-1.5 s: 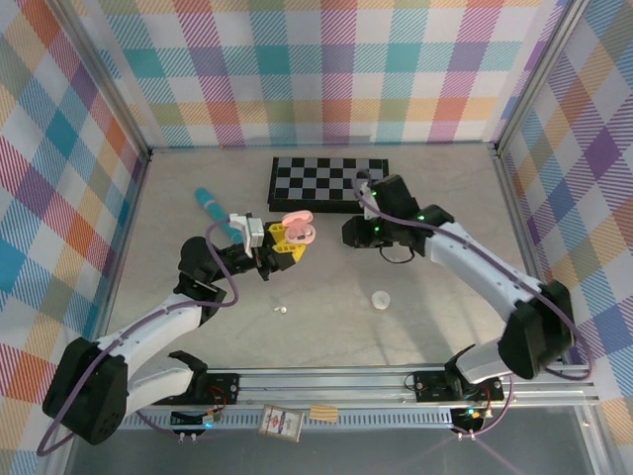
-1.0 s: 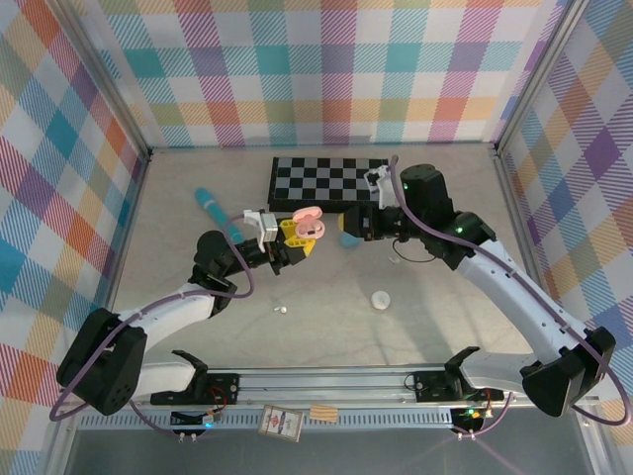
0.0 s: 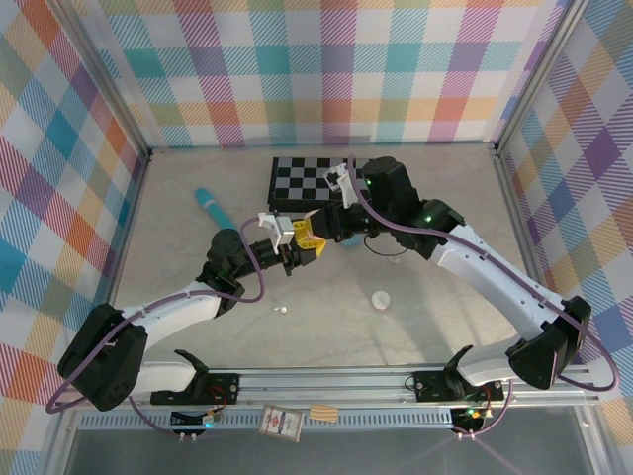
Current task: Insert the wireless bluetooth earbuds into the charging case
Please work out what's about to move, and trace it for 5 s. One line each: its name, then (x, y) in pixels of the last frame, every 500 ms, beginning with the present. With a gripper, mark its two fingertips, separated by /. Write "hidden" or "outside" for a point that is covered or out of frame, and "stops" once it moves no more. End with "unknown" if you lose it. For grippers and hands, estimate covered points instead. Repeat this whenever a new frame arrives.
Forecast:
pink charging case: (316, 226) (316, 225) (315, 225) (315, 224) (315, 223) (316, 227) (315, 229) (315, 224) (318, 222) (343, 234) (351, 245)
robot's left gripper: (320, 229)/(325, 240) (318, 227)/(324, 238) (317, 228)/(323, 239) (316, 230)/(321, 240) (317, 227)/(323, 237) (316, 229)/(321, 240) (314, 228)/(320, 240) (317, 222)/(322, 233) (312, 216)/(324, 242) (296, 237)/(316, 268) (300, 246)/(319, 277)
robot's right gripper: (307, 224)/(312, 222) (306, 225)/(311, 223) (304, 227)/(310, 224) (304, 227)/(311, 223) (310, 224)/(321, 219) (313, 208)/(325, 203) (322, 222)/(338, 216) (314, 221)/(326, 227) (316, 221)/(319, 224) (344, 228)/(351, 231) (347, 248)/(353, 252)

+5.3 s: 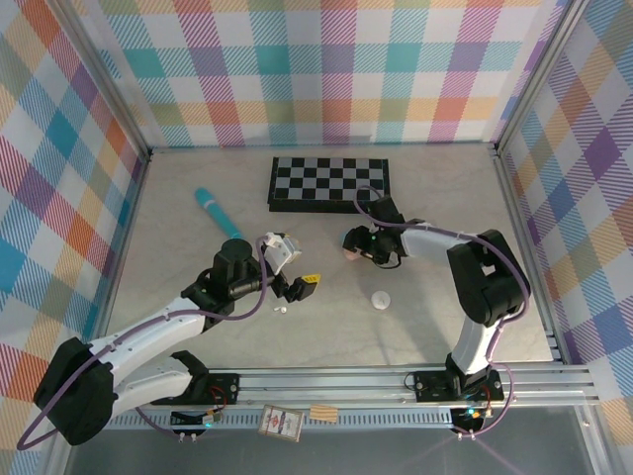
white round charging case: (381, 300) (381, 300) (381, 300) (380, 295) (373, 268) (367, 253) (364, 250) (362, 248) (358, 248) (353, 251) (354, 251)
robot's left gripper: (298, 245)/(319, 276) (303, 248)/(322, 277) (304, 249)/(323, 278) (305, 249)/(324, 278) (326, 252)/(344, 276) (357, 256)/(367, 267) (366, 248)/(370, 253) (369, 254)/(371, 257) (354, 242)/(354, 246) (354, 250)/(353, 254) (354, 249)/(353, 257)
robot's right gripper: (348, 246)/(364, 254) (373, 257)/(401, 266) (371, 291)/(393, 297) (375, 295)/(391, 299) (366, 251)/(381, 255) (359, 240)/(374, 244) (358, 241)/(372, 245) (359, 234)/(382, 238) (370, 251)/(380, 242) (358, 252)/(361, 245) (361, 251)/(362, 247)

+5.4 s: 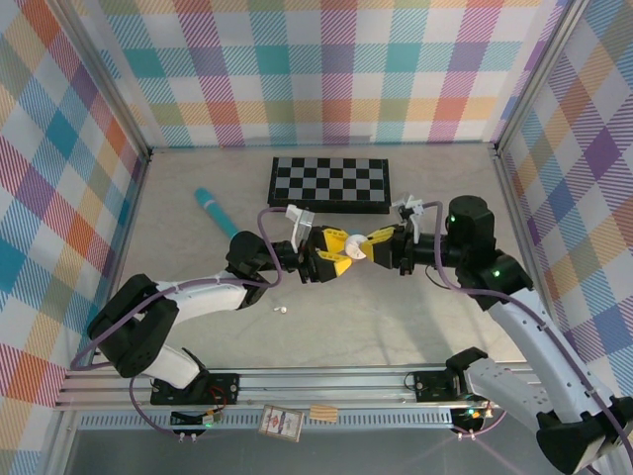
white round charging case: (356, 247) (354, 252) (353, 256) (353, 256) (349, 256) (341, 259) (338, 260) (338, 260) (337, 261) (330, 260) (321, 256)
robot's left gripper: (353, 242)/(350, 259) (357, 256)/(355, 267) (357, 259)/(355, 268) (356, 261)/(356, 266) (353, 264)/(352, 269) (341, 264)/(342, 270) (340, 264)/(340, 270) (339, 264)/(340, 270) (338, 265)/(339, 271) (331, 263)/(332, 269) (323, 259)/(324, 266)
robot's right gripper: (363, 246)/(365, 242) (357, 252)/(359, 247) (357, 256)/(359, 251) (356, 258)/(362, 248) (358, 238)/(370, 227) (397, 224)/(414, 231) (397, 263)/(405, 273) (395, 257)/(401, 266) (395, 259)/(399, 265) (384, 265)/(391, 268) (375, 263)/(387, 264)

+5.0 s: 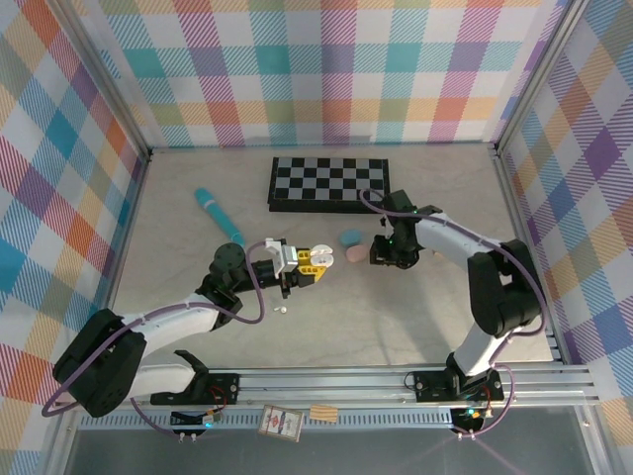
white earbud: hidden (389, 259) (384, 275) (384, 280) (384, 280) (382, 279) (381, 276) (381, 276) (381, 277) (382, 275) (383, 272)
robot's right gripper: (376, 262)/(387, 264) (373, 252)/(386, 254) (367, 271)/(379, 271) (379, 266)/(396, 271) (382, 276)/(392, 284) (379, 271)/(387, 277) (378, 260)/(390, 266) (377, 271)/(387, 275) (376, 272)/(385, 276) (378, 274)/(384, 277) (378, 262)/(385, 263)

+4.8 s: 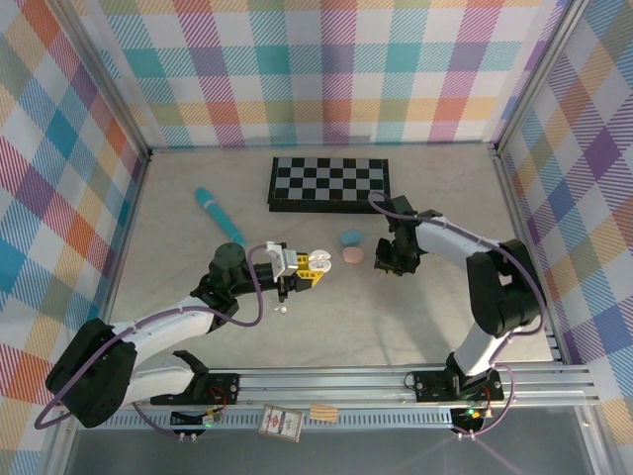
white round charging case: (319, 261) (323, 261) (326, 257) (328, 253) (327, 253) (327, 252) (327, 249) (329, 246) (328, 244) stops
white earbud: (383, 272) hidden hidden hidden hidden hidden hidden hidden hidden (331, 244) (331, 244)
robot's left gripper: (320, 265)/(321, 271) (323, 265)/(325, 271) (328, 258)/(330, 264) (329, 258)/(330, 263) (328, 257)/(330, 263) (329, 256)/(330, 261) (329, 254)/(330, 259) (329, 252)/(331, 257) (328, 250)/(330, 255) stops
robot's right gripper: (380, 269)/(386, 271) (374, 247)/(381, 247) (353, 238)/(360, 236) (331, 248)/(338, 244) (329, 247)/(335, 243) (327, 250)/(333, 246) (325, 255)/(335, 248) (330, 250)/(352, 238) (328, 252)/(350, 242) (348, 246)/(371, 237) (332, 253)/(355, 242)

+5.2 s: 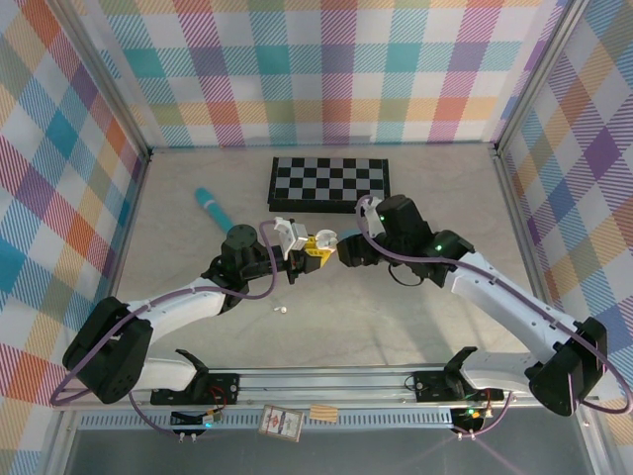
white round charging case: (326, 240) (311, 231) (258, 212) (228, 208) (228, 209) (228, 210) (207, 208) (187, 207) (189, 208) (191, 208) (195, 208)
white earbud: (331, 244) (316, 234) (263, 212) (232, 207) (233, 208) (236, 210) hidden hidden hidden hidden hidden
white earbud: (281, 310) (281, 310) (281, 310) hidden hidden (295, 304) (295, 304) (295, 304) (295, 304) (295, 305) (301, 303)
robot's left gripper: (326, 246)/(328, 251) (316, 238)/(319, 243) (261, 217)/(266, 220) (230, 214)/(236, 215) (231, 215)/(236, 217) (234, 217)/(240, 218) (200, 214)/(206, 213) (190, 212)/(195, 211) (191, 213)/(197, 212) (193, 213)/(199, 212) (197, 213)/(202, 213)
robot's right gripper: (341, 248)/(364, 240) (342, 256)/(363, 249) (303, 293)/(321, 286) (275, 310)/(286, 298) (284, 308)/(293, 296) (302, 295)/(315, 282) (280, 295)/(294, 285) (284, 305)/(296, 294) (289, 308)/(298, 298) (290, 306)/(296, 299) (297, 300)/(302, 295)

